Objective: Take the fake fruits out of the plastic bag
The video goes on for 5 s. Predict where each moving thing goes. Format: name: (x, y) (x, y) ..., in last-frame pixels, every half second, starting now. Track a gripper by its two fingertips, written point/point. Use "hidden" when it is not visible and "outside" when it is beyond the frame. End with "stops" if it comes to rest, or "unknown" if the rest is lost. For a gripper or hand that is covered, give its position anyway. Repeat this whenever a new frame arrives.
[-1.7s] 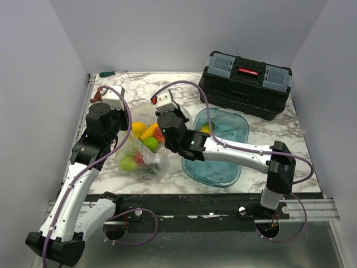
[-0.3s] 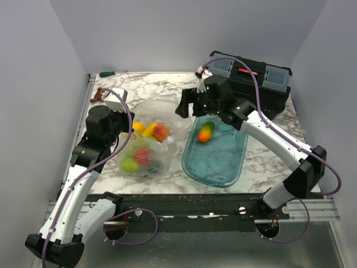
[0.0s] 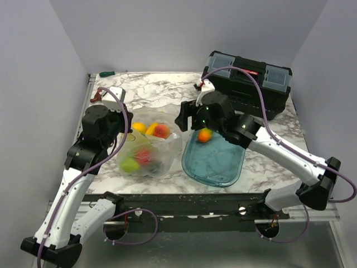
red apple: (144, 156) (143, 157) (142, 157) (142, 158) (142, 159) (142, 159) (143, 158) (145, 147) (159, 132) (198, 128) (220, 131)
robot's left gripper: (132, 113)/(132, 113) (132, 120)/(132, 120) (127, 119)/(127, 119) (128, 118)/(128, 119) (132, 119)/(133, 119) (133, 119)/(133, 120) (134, 120)/(134, 120) (134, 119)/(134, 119) (133, 120)/(133, 120) (134, 120)/(134, 120) (137, 121)/(137, 121)
robot's right gripper: (176, 121)/(191, 117) (153, 143)/(157, 141) (150, 153)/(155, 150) (144, 150)/(149, 146) (137, 155)/(148, 145) (137, 157)/(148, 148) (140, 158)/(148, 151) (139, 148)/(149, 140) (150, 133)/(162, 128) (196, 123)/(210, 122) (221, 129)/(234, 131)

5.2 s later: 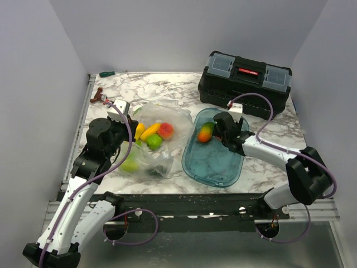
bumpy round green fruit: (154, 142) (154, 142) (154, 142) (154, 142) (154, 142) (154, 142) (154, 143) hidden hidden hidden (171, 128)
robot's right gripper: (219, 127)/(231, 130) (217, 125)/(229, 128) (214, 123)/(230, 126) (202, 116)/(218, 117) (166, 139)/(174, 133) (150, 139)/(159, 134) (148, 141)/(161, 134) (149, 146)/(161, 139) (148, 145)/(158, 140) (149, 139)/(159, 134) (163, 134)/(173, 129)

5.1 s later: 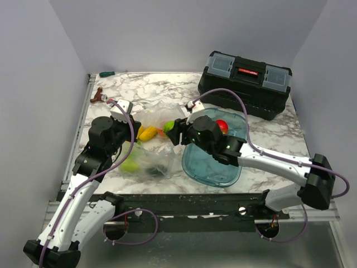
clear plastic bag: (152, 141) (152, 141) (152, 141) (152, 141) (152, 141) (152, 141) (152, 141) (152, 141) (152, 141) (155, 136) (156, 135)
bumpy round green fruit: (171, 128) (225, 118) hidden hidden hidden hidden hidden hidden hidden hidden hidden
dark green avocado: (156, 170) (156, 170) (156, 170) (156, 170) (156, 170) (156, 170) (156, 170) (156, 170) (156, 170) (161, 166) (163, 161)
robot's left gripper: (140, 122)/(141, 122) (141, 122)/(141, 122) (141, 122)/(141, 122) (141, 122)/(141, 122) (141, 122)/(141, 123) (141, 123)/(141, 123) (141, 123)/(141, 123) (141, 122)/(141, 123) (144, 123)/(144, 123) (148, 124)/(148, 124) (148, 124)/(148, 125)
robot's right gripper: (168, 132)/(179, 128) (220, 120)/(232, 122) (232, 136)/(243, 137) (228, 137)/(240, 137) (224, 137)/(241, 137) (215, 120)/(231, 121) (184, 129)/(192, 127) (159, 135)/(164, 133) (156, 133)/(161, 132) (156, 125)/(168, 122) (155, 128)/(167, 124)

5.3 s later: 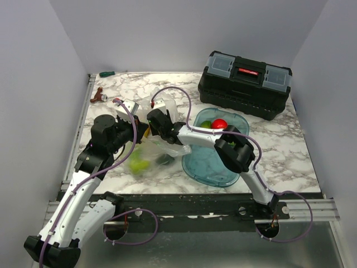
dark green avocado: (165, 159) (164, 158) (163, 158) (155, 158) (146, 159) (146, 160) hidden hidden hidden (150, 141) (167, 134)
light green pear: (139, 165) (140, 163) (140, 162) (131, 160) (121, 158) stops
long yellow fruit: (147, 130) (147, 128) (148, 128) hidden hidden hidden (156, 132) stops
red-orange peach: hidden hidden (156, 120) hidden hidden (170, 129) (167, 130) (167, 130) (167, 130) hidden (167, 130)
green starfruit: (136, 154) (137, 151) (139, 149) (136, 146) (133, 145) (136, 146) (139, 145) (140, 145) (142, 145) (144, 145) (145, 145)
robot's left gripper: (148, 124)/(148, 125) (145, 123)/(145, 123) (139, 120)/(139, 120) (142, 100)/(142, 100) (132, 122)/(132, 122) (132, 120)/(132, 120) (133, 120)/(133, 120) stops
robot's right gripper: (156, 127)/(164, 124) (161, 124)/(161, 124) (152, 125)/(153, 124) (148, 135)/(149, 135) (148, 141)/(156, 137) (143, 152)/(155, 145) (141, 163)/(153, 154) (142, 163)/(151, 156) (144, 160)/(152, 154) (145, 149)/(155, 144) (159, 134)/(169, 131)

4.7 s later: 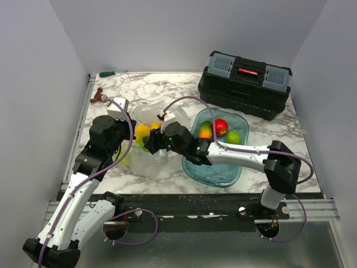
dark green avocado: (150, 141) (177, 130) (192, 140) (202, 152) (202, 155) (199, 155) (196, 155) hidden hidden hidden (196, 156)
robot's left gripper: (135, 121)/(136, 121) (136, 121)/(136, 121) (136, 121)/(136, 121) (137, 121)/(137, 121) (136, 121)/(137, 121) (136, 121)/(137, 121) (136, 121)/(137, 121) (138, 121)/(138, 121) (142, 123)/(142, 123) (146, 124)/(146, 124) (148, 125)/(148, 125)
robot's right gripper: (146, 145)/(156, 140) (172, 131)/(182, 129) (199, 140)/(209, 143) (201, 147)/(209, 152) (198, 146)/(205, 152) (193, 145)/(204, 155) (195, 142)/(210, 150) (182, 131)/(195, 131) (151, 137)/(161, 133) (138, 146)/(151, 141) (138, 148)/(152, 143)

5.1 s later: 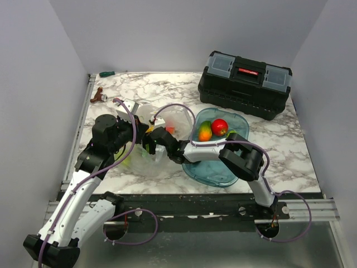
light green pear: (123, 159) (123, 159) (123, 158) (126, 157) (139, 155) (140, 155) (141, 155) (144, 153) (149, 144) (162, 139) (186, 139)
yellow lemon: hidden hidden hidden (147, 133) (151, 134) (150, 133) hidden hidden (154, 133) (157, 134) (157, 135)
long yellow fruit: (153, 133) (153, 133) (153, 133) (155, 132) (158, 129) (155, 131) hidden (160, 131) (157, 129) stops
green starfruit: (147, 146) (146, 145) (146, 145) (146, 143) (146, 142) (146, 143) hidden hidden (151, 140) (153, 142) (153, 142)
robot's left gripper: (148, 125)/(149, 125) (149, 125)/(149, 125) (149, 125)/(149, 125) (153, 122)/(153, 122) (152, 118)/(152, 118) (148, 128)/(148, 128) stops
robot's right gripper: (138, 148)/(152, 143) (139, 150)/(151, 146) (146, 146)/(149, 145) (148, 143)/(152, 142) (142, 149)/(154, 146) (136, 158)/(148, 151) (136, 159)/(148, 152) (142, 158)/(150, 154) (147, 151)/(155, 147) (154, 145)/(162, 141) (183, 146)/(191, 142)

